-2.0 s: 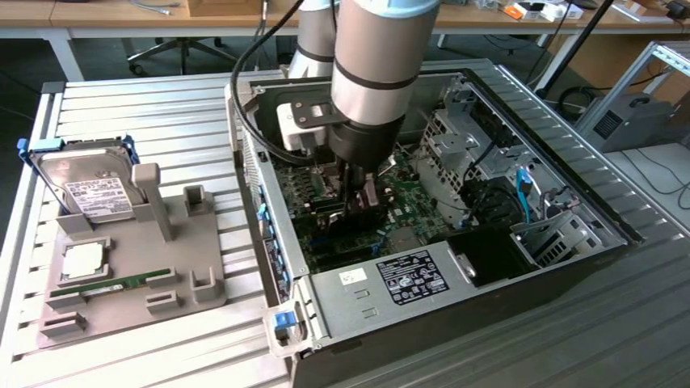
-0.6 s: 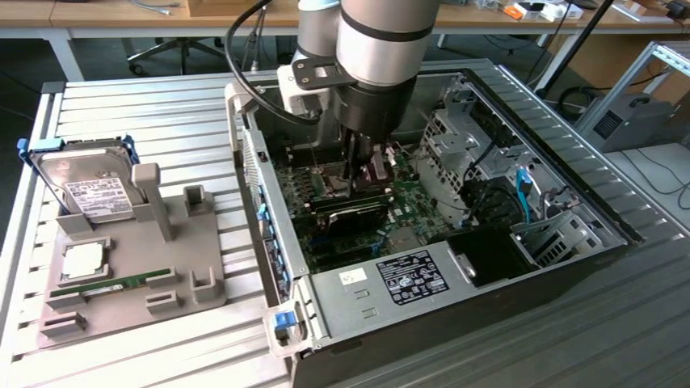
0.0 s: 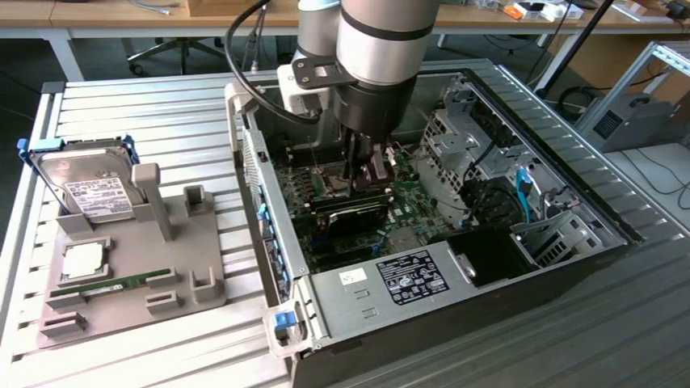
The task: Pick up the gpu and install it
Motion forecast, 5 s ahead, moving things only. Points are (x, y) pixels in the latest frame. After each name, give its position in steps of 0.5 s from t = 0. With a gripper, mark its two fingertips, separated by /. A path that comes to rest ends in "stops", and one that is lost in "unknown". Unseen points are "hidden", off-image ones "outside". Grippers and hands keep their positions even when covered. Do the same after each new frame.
gripper: (347, 175)/(352, 190) (348, 174)/(353, 190) (348, 174)/(353, 189) (348, 174)/(353, 189) (349, 177)/(352, 187) (350, 181)/(350, 182) (349, 184)/(349, 184) (348, 189)/(348, 190) (345, 193)/(345, 194) (343, 197)/(343, 198) (341, 201)/(342, 201)

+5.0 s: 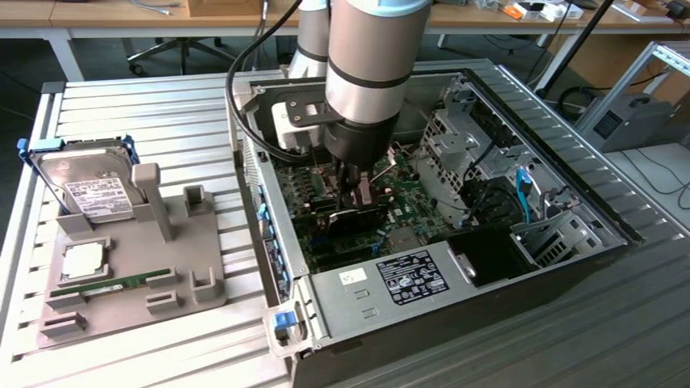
gripper: (341, 201)/(342, 201) (341, 201)/(341, 201) (336, 202)/(336, 203) (336, 202)/(336, 202) (334, 204)/(334, 204) (333, 206)/(333, 206) stops

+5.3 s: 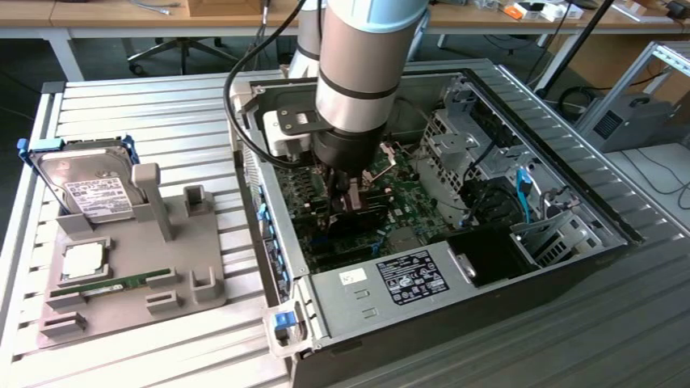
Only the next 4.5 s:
gripper: (328, 207)/(328, 208) (328, 207)/(328, 207) (329, 203)/(329, 204) (330, 198)/(330, 199) (332, 191)/(332, 192) (334, 182)/(334, 182) (334, 180)/(335, 181) (339, 179)/(339, 180) (349, 178)/(350, 178) (351, 177)/(351, 178)

